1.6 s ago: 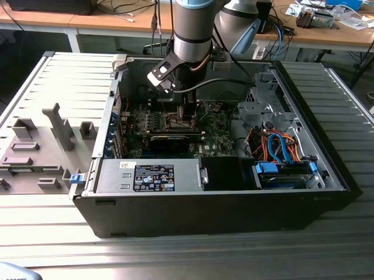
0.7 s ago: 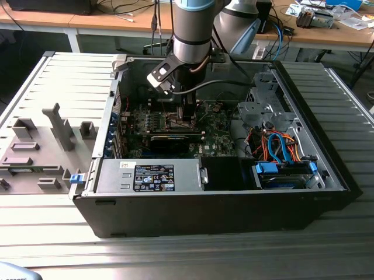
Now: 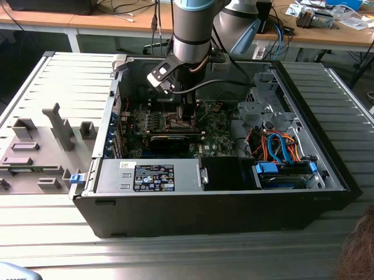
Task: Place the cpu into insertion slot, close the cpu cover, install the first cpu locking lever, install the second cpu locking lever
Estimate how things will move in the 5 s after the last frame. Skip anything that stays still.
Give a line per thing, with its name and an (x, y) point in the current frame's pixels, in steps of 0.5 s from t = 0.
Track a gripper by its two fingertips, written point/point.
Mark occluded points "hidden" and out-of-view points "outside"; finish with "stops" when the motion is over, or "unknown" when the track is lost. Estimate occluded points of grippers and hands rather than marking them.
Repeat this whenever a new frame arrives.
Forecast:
gripper: (186, 121)/(185, 109) (186, 122)/(185, 110) (186, 122)/(185, 110) (186, 122)/(185, 111) (185, 122)/(184, 111) (184, 122)/(183, 111) (183, 123)/(182, 112) (182, 124)/(181, 113) stops

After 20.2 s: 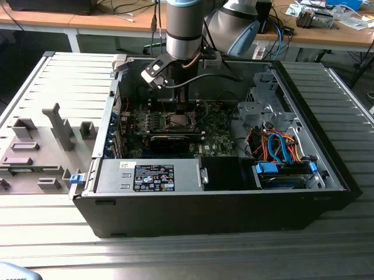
gripper: (180, 115)/(180, 115) (180, 115)/(180, 115) (180, 113)/(180, 113) (180, 112)/(180, 111) (181, 109)/(181, 109) (181, 107)/(181, 107) (181, 103)/(181, 103) (181, 100)/(181, 100) stops

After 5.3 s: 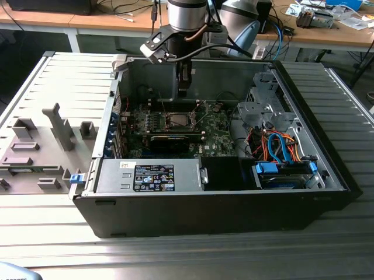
gripper: (182, 98)/(182, 98) (183, 98)/(183, 98) (184, 98)/(184, 98) (184, 98)/(184, 98) (189, 99)/(189, 98) (189, 99)/(189, 98) stops

